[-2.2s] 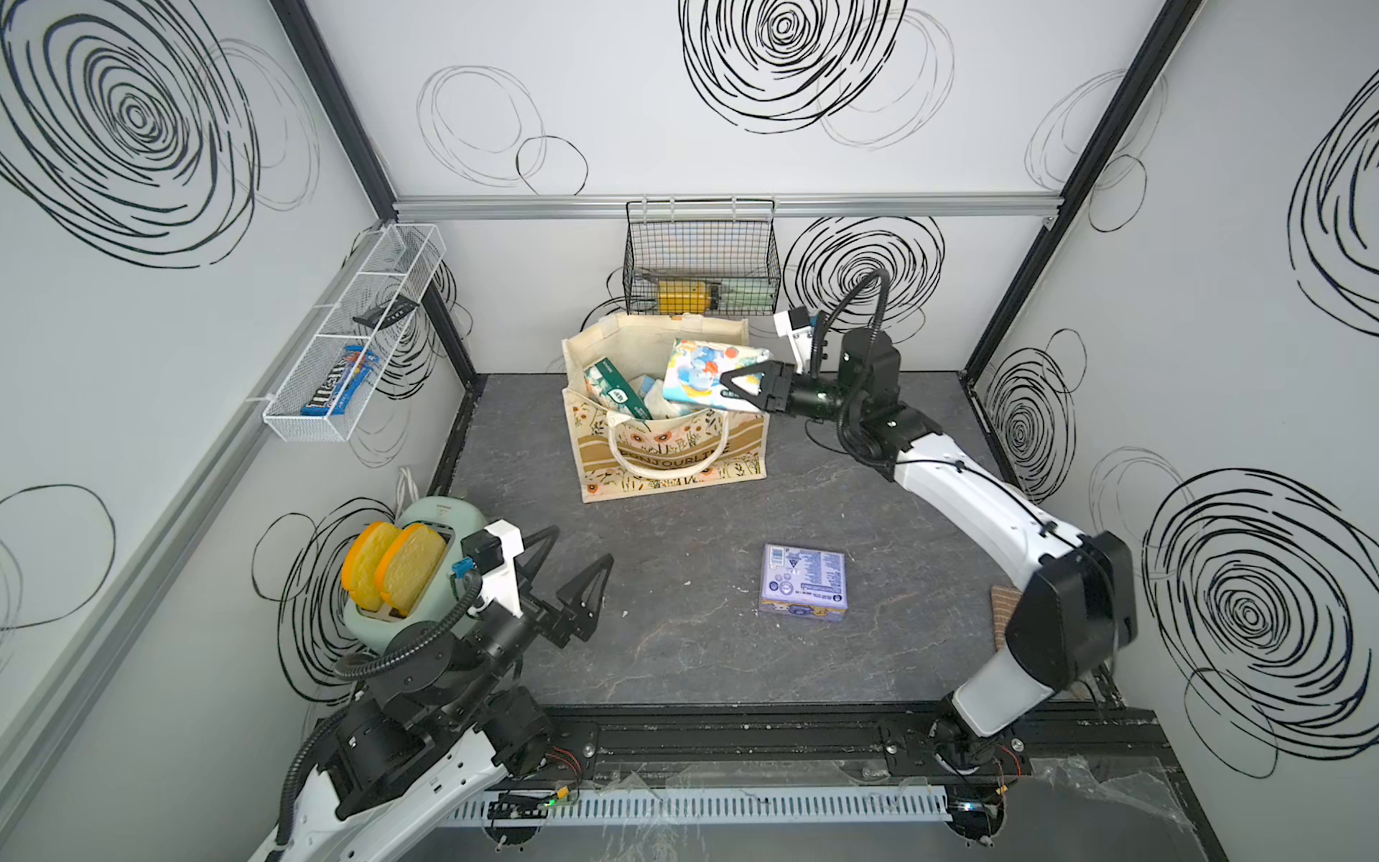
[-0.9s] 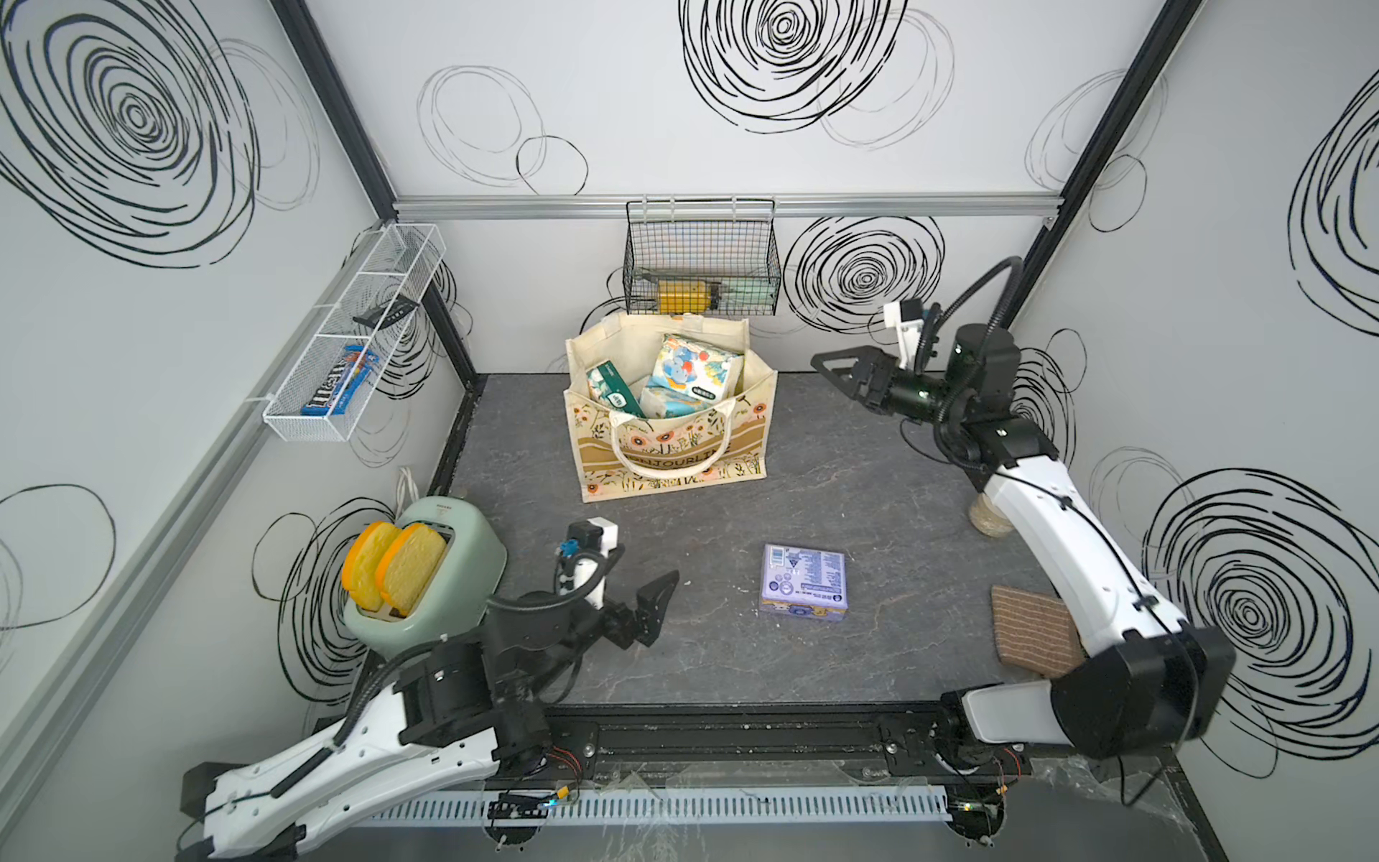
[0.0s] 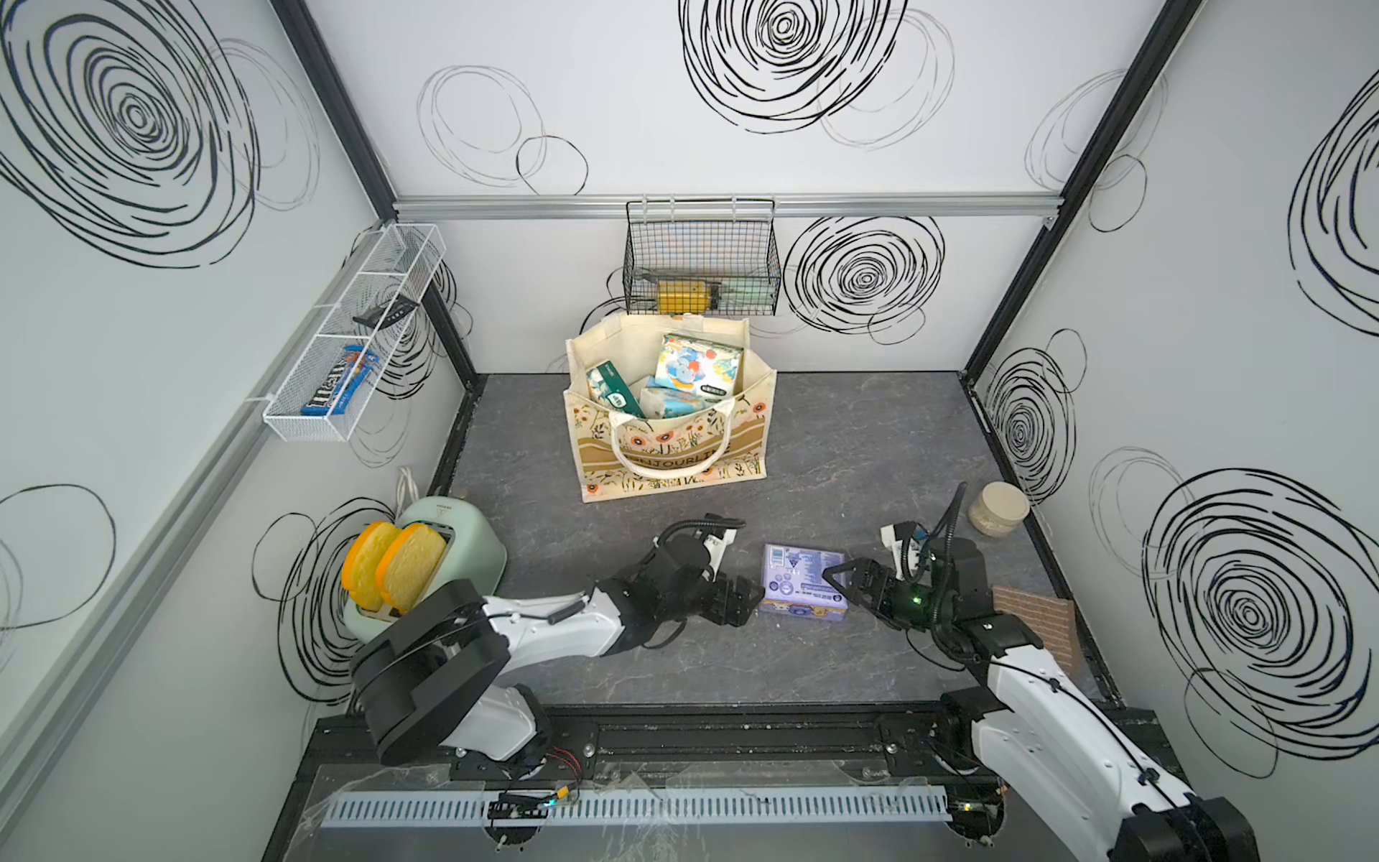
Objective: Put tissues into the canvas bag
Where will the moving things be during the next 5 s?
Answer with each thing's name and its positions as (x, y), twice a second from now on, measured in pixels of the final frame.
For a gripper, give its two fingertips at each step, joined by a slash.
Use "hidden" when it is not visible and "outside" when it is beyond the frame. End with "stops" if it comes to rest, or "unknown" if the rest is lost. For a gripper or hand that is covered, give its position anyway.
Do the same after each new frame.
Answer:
purple tissue pack: (804, 582) (810, 582) (813, 582) (811, 582) (810, 582) (808, 582) (810, 578) (815, 533) (813, 416) (728, 348) (666, 349)
robot's left gripper: (727, 578)/(764, 593) (772, 567)/(786, 572) (776, 570)/(777, 571) (771, 569)/(772, 569) (771, 569)/(772, 569) (770, 568)/(771, 569) (771, 570)/(772, 570) (731, 521)/(770, 537) (597, 510)/(643, 536) (586, 535)/(631, 562) (591, 538)/(635, 565)
robot's right gripper: (824, 574)/(852, 593) (829, 569)/(856, 586) (830, 570)/(857, 587) (830, 587)/(857, 606) (823, 586)/(842, 608) (818, 584)/(830, 608) (820, 589)/(830, 603) (826, 572)/(835, 582) (834, 431)/(841, 435) (737, 354)/(749, 359) (672, 322)/(692, 326)

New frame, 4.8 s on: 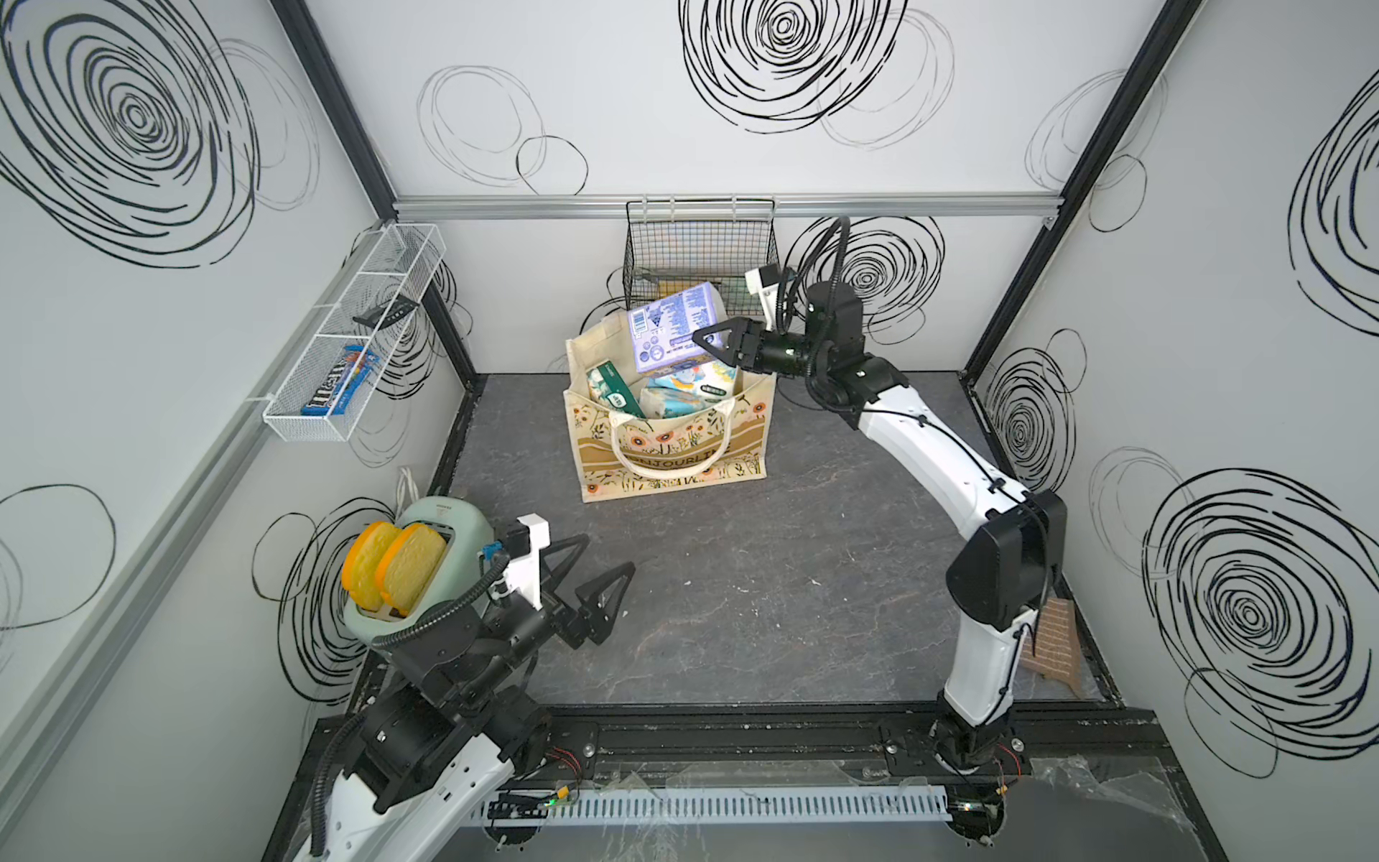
floral canvas bag: (670, 407) (670, 407) (670, 407) (670, 407) (670, 407) (670, 407) (670, 407) (670, 407) (720, 432) (781, 458) (789, 461)
multicolored tissue pack: (694, 373) (694, 377) (694, 375) (696, 377) (696, 373) (696, 373) (696, 373) (698, 371) (750, 404) (818, 432) (827, 435)
purple tissue pack: (679, 330) (651, 371) (642, 353) (657, 378) (653, 362) (653, 362) (653, 362) (655, 362) (713, 388) (772, 415) (780, 418)
dark green tissue pack: (614, 390) (614, 390) (614, 394) (614, 394) (614, 394) (614, 394) (614, 394) (616, 394) (668, 413) (727, 442) (735, 446)
light blue tissue pack: (670, 401) (672, 407) (672, 407) (674, 409) (677, 409) (677, 409) (677, 409) (678, 409) (727, 437) (789, 470) (797, 474)
robot's left gripper: (588, 536)/(632, 562) (592, 539)/(636, 566) (593, 539)/(636, 566) (593, 539)/(636, 567) (593, 539)/(637, 566) (595, 538)/(639, 565) (595, 538)/(639, 564) (595, 538)/(639, 564) (595, 538)/(639, 564) (602, 535)/(649, 557) (641, 469)/(690, 482)
robot's right gripper: (697, 333)/(712, 338) (653, 332)/(673, 334) (644, 312)/(664, 315) (633, 312)/(663, 313) (689, 301)/(730, 295) (750, 342)/(791, 334) (742, 352)/(775, 344) (756, 356)/(760, 355) (806, 394)/(810, 392) (885, 421)/(899, 420) (858, 374)/(897, 367)

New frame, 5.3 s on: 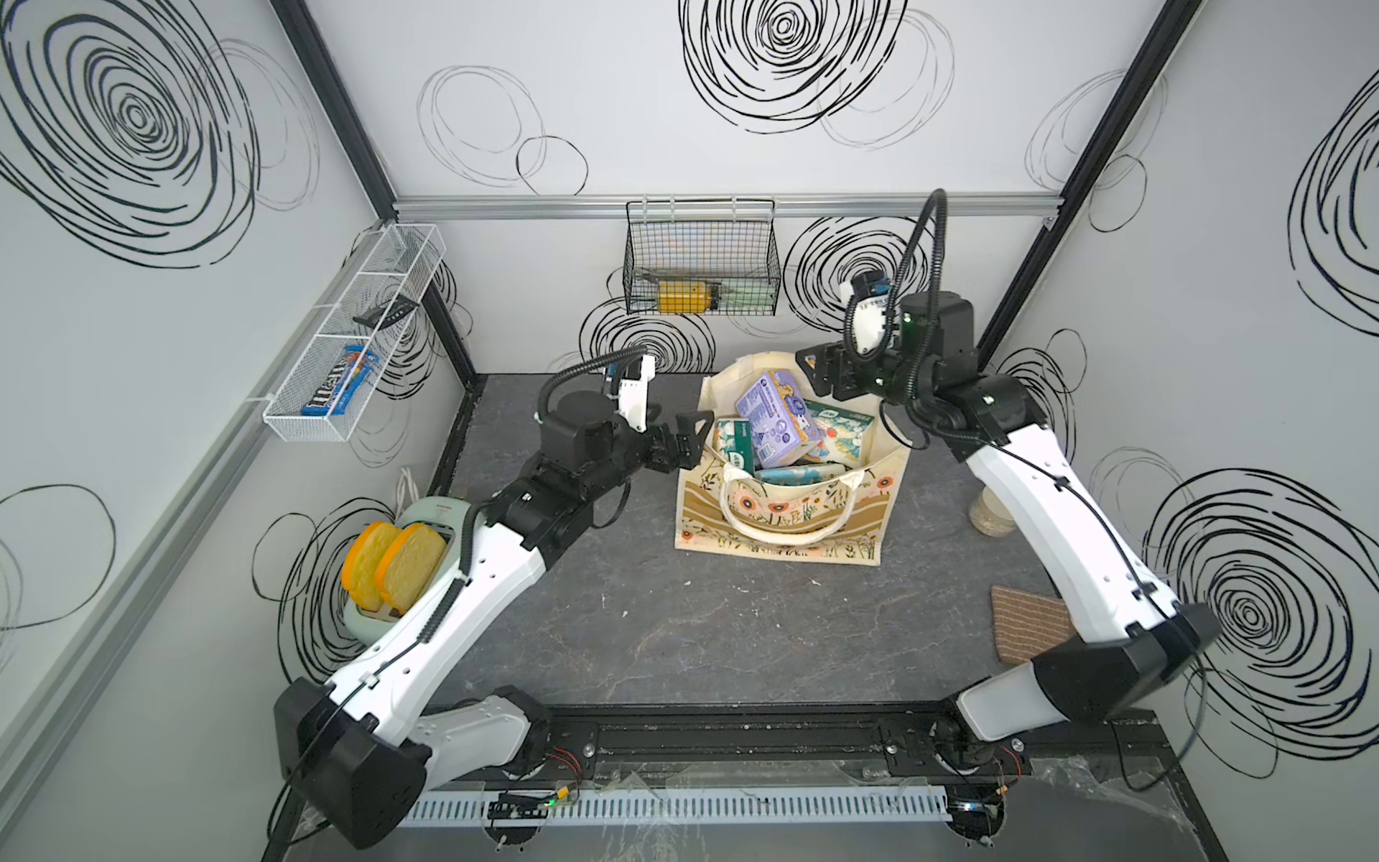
multicolored tissue pack: (827, 435) (823, 437) (819, 437) (814, 436) (811, 437) (809, 439) (805, 440) stops
purple tissue pack: (780, 418) (776, 420) (776, 426) (776, 431) (767, 435) (753, 438) stops
dark green tissue pack: (735, 446) (735, 446) (734, 449) (733, 451) (724, 454) (710, 456) stops
robot's left gripper: (661, 406)/(712, 416) (690, 396)/(735, 403) (686, 375)/(724, 379) (715, 374)/(744, 379) (726, 382)/(729, 382) (674, 383)/(677, 383) (656, 386)/(658, 386) (662, 367)/(689, 365) (557, 364)/(601, 353) (523, 462)/(564, 447) (539, 497)/(580, 483)
robot's right gripper: (800, 355)/(840, 345) (781, 389)/(804, 385) (780, 422)/(805, 414) (863, 384)/(905, 380) (867, 394)/(886, 393) (893, 391)/(895, 391) (890, 394)/(892, 395) (867, 393)/(890, 396) (907, 374)/(964, 382) (950, 453)/(997, 485) (928, 494)/(978, 520)

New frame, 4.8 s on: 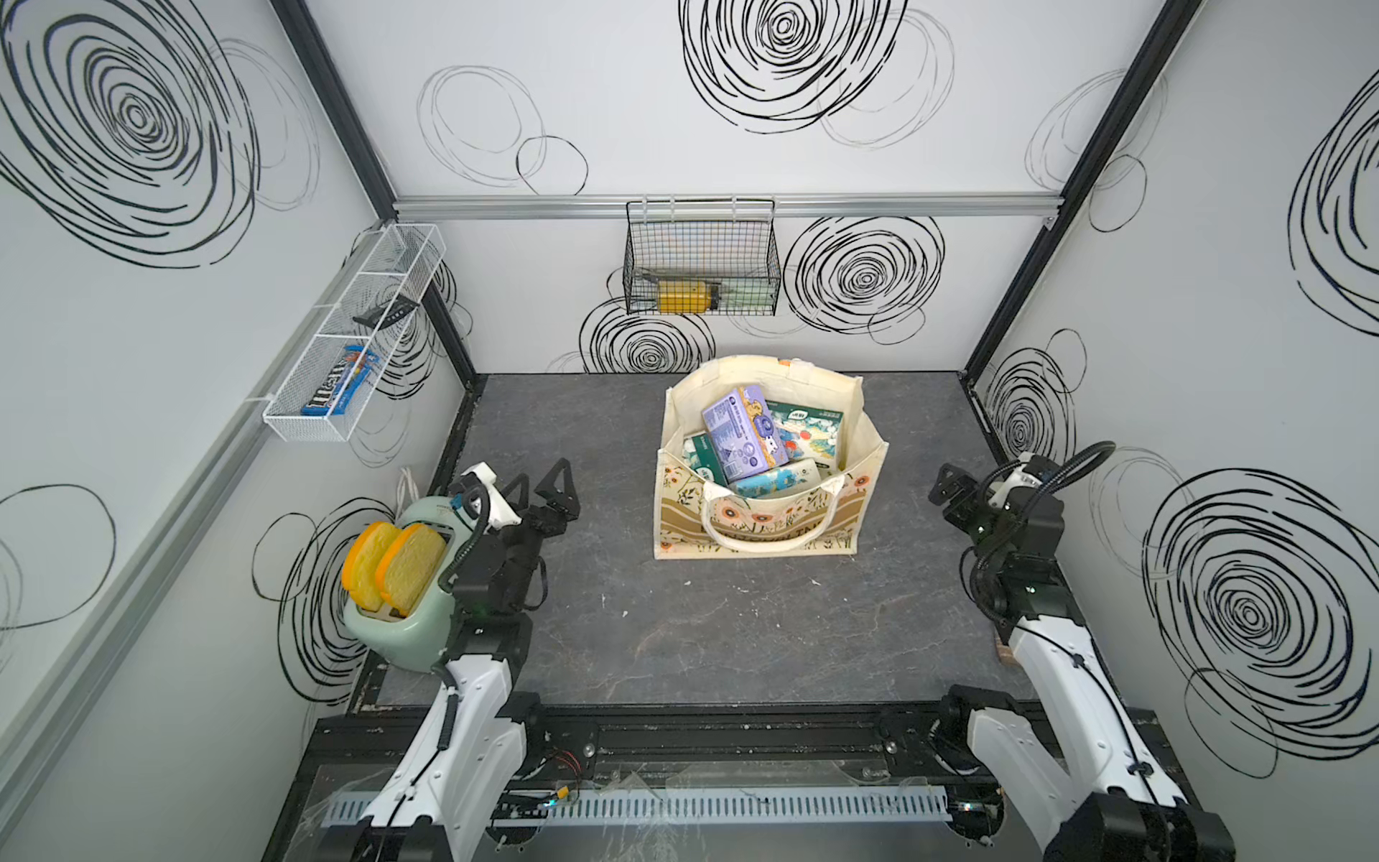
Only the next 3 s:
robot's left gripper: (525, 476)/(564, 461) (567, 505)/(618, 502) (544, 496)/(602, 492) (528, 502)/(588, 495) (513, 511)/(571, 501) (520, 491)/(575, 484) (539, 488)/(593, 489)
robot's right gripper: (946, 466)/(992, 497) (917, 495)/(973, 514) (940, 495)/(997, 519) (917, 500)/(974, 516) (899, 502)/(957, 511) (893, 478)/(948, 484) (883, 493)/(937, 497)

